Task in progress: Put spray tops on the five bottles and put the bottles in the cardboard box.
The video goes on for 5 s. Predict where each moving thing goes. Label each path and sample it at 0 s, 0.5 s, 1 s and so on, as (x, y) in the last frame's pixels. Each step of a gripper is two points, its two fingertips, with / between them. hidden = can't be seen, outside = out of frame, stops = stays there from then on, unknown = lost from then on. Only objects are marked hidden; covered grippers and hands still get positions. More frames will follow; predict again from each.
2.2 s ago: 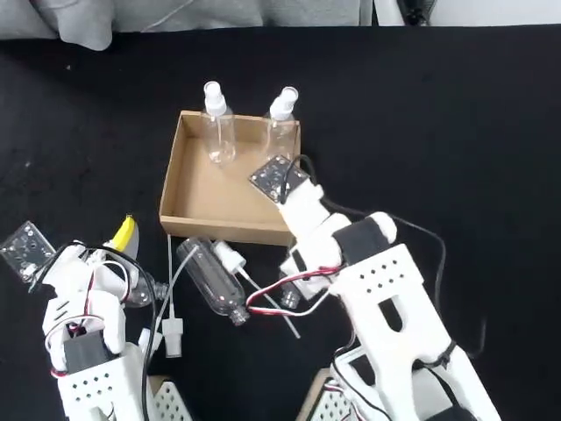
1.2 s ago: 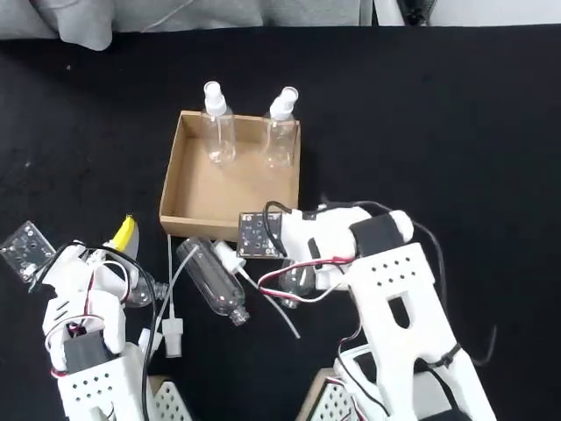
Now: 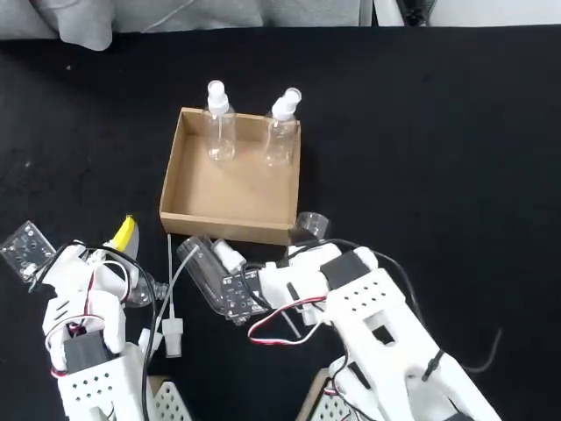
clear plastic bottle: (303, 259) (302, 259) (303, 259) (306, 258) (315, 264) (323, 278) (326, 287) (325, 291) (322, 287) (313, 274) (311, 254)
right gripper: (296, 286)/(295, 231) (296, 280)/(298, 218) (299, 285)/(304, 234) (302, 290)/(301, 239) (309, 294)/(305, 243) (318, 300)/(310, 256) (323, 305)/(313, 268) (324, 307)/(316, 273) (318, 302)/(317, 270) (302, 287)/(319, 257) (291, 253)/(321, 232)

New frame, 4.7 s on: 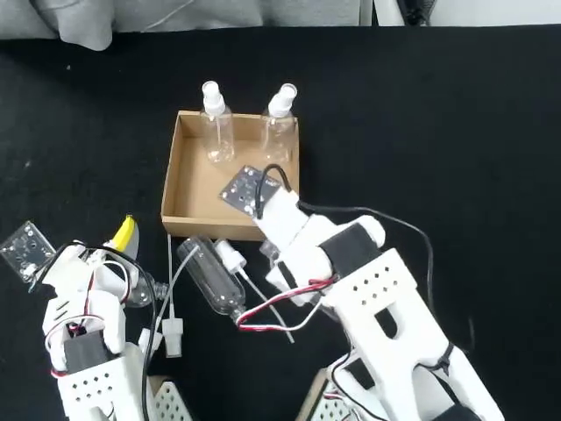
clear plastic bottle: (305, 266) (315, 246) (344, 225) (369, 210) (373, 209) (378, 209) (382, 209) (387, 209) stops
clear plastic bottle: (212, 280) (212, 280) (212, 280) (212, 280) (214, 279) (215, 279) (215, 279) (215, 279) (209, 283) (204, 287) (198, 292)
left gripper: (131, 216)/(124, 223) (131, 216)/(124, 223) (128, 209)/(122, 218) (153, 210)/(145, 218) (183, 227)/(173, 230) (206, 238)/(194, 240) (226, 245)/(208, 248) (246, 252)/(222, 256) (248, 253)/(221, 263) (246, 245)/(216, 260) (238, 249)/(223, 258)
right gripper: (291, 275)/(316, 248) (291, 239)/(324, 222) (320, 227)/(355, 215) (349, 203)/(387, 201) (353, 200)/(391, 200) (358, 199)/(395, 200) (362, 198)/(400, 201) (366, 197)/(404, 202) stops

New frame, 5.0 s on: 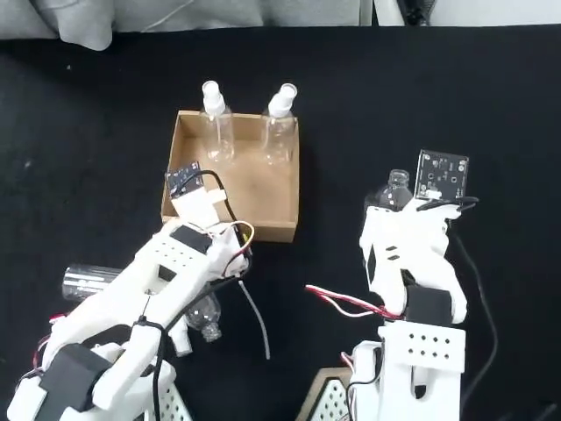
clear plastic bottle: (387, 209) (387, 209) (387, 209) (382, 209) (355, 212) (329, 215) (314, 220) (303, 225) (295, 232) (280, 242) (277, 245)
white spray top with tube: (242, 286) (241, 279) (239, 273) (233, 263) (203, 239) (173, 216) (158, 209) (148, 205) (143, 196) (139, 190) (138, 185)
clear plastic bottle: (198, 292) (206, 288) (213, 283) (219, 280) stops
left gripper: (238, 249)/(223, 258) (236, 241)/(221, 249) (233, 232)/(220, 241) (225, 222)/(212, 231) (192, 204)/(179, 213) (160, 186)/(147, 196) (140, 182)/(129, 192) (126, 179)/(117, 190) (118, 172)/(112, 184) (111, 165)/(106, 179) (108, 160)/(103, 175)
right gripper: (367, 197)/(405, 202) (367, 197)/(405, 202) (367, 197)/(405, 202) (362, 199)/(400, 202) (334, 206)/(372, 202) (307, 213)/(345, 203) (290, 218)/(328, 204) (277, 224)/(316, 206) (271, 231)/(310, 209) (254, 246)/(293, 220) (253, 250)/(288, 218)

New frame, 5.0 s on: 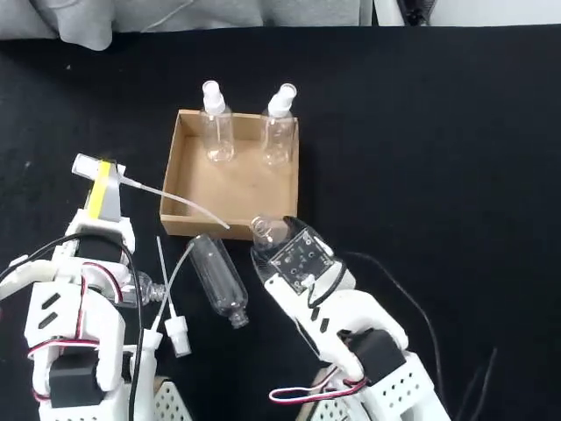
clear plastic bottle: (277, 245) (271, 249) (268, 251) (268, 251) (268, 251) (268, 251) (268, 251) (268, 251) (268, 250) (268, 250) (263, 255)
white spray top with tube: (138, 185) (152, 186) (163, 189) (164, 189) (159, 185) (167, 188) (155, 182) (167, 188) (186, 198) (205, 209) (222, 223)
left gripper: (108, 160)/(103, 175) (124, 158)/(117, 173) (137, 161)/(128, 174) (139, 161)/(129, 175) (136, 158)/(126, 171) (145, 160)/(135, 173) (130, 155)/(121, 169) (145, 160)/(134, 173) (171, 170)/(158, 181) (197, 179)/(182, 188) (216, 191)/(200, 198)
right gripper: (253, 250)/(288, 218) (246, 256)/(279, 222) (244, 258)/(275, 224) (244, 258)/(275, 224) (244, 258)/(275, 224) (244, 258)/(275, 224) (244, 258)/(275, 224) (244, 258)/(275, 224) (243, 258)/(275, 224) (243, 258)/(275, 224) (237, 263)/(267, 230)

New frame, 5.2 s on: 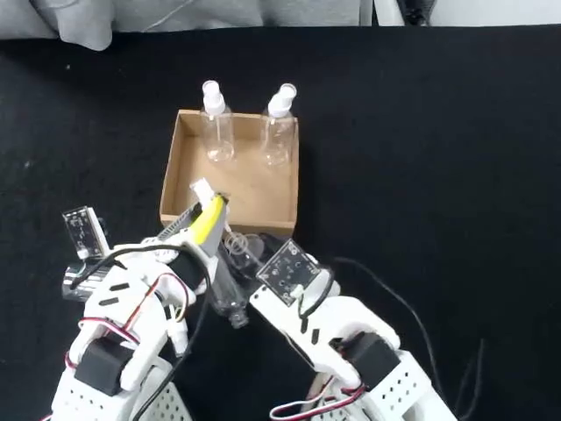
clear plastic bottle: (259, 258) (259, 258) (259, 258) (256, 260) (253, 264) (251, 265) (252, 261) (252, 255) (252, 255) (251, 252) (250, 250)
white spray top with tube: (228, 229) (236, 243) (235, 245) (232, 249) (229, 252) (227, 253) (228, 248) (231, 241) (233, 241) (239, 244) (245, 247)
left gripper: (223, 196)/(206, 203) (236, 212)/(216, 217) (242, 198)/(196, 212) (244, 192)/(195, 209) (244, 188)/(198, 208) (228, 178)/(185, 203) (192, 163)/(152, 198) (181, 172)/(144, 204) (205, 189)/(165, 213) (220, 202)/(178, 221) (235, 215)/(191, 229)
right gripper: (232, 267)/(262, 234) (230, 266)/(259, 233) (227, 266)/(257, 233) (225, 270)/(254, 236) (222, 274)/(250, 240) (220, 275)/(249, 240) (221, 270)/(250, 234) (223, 264)/(252, 228) stops

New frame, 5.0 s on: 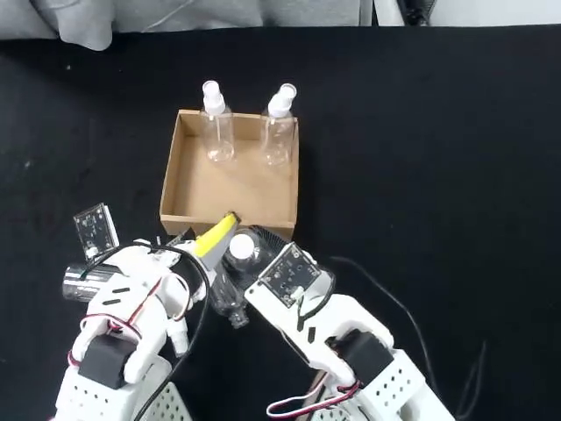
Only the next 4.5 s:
white spray top with tube: (245, 247) (254, 251) (255, 248) (259, 251) stops
left gripper: (235, 215)/(191, 229) (243, 220)/(199, 232) (190, 191)/(145, 219) (150, 187)/(109, 222) (141, 191)/(101, 226) (151, 202)/(112, 231) (156, 211)/(119, 235) (158, 210)/(121, 233) (158, 205)/(123, 228) (171, 212)/(137, 234)
right gripper: (224, 263)/(252, 226) (230, 261)/(256, 224) (231, 260)/(259, 223) (235, 260)/(265, 227) stops

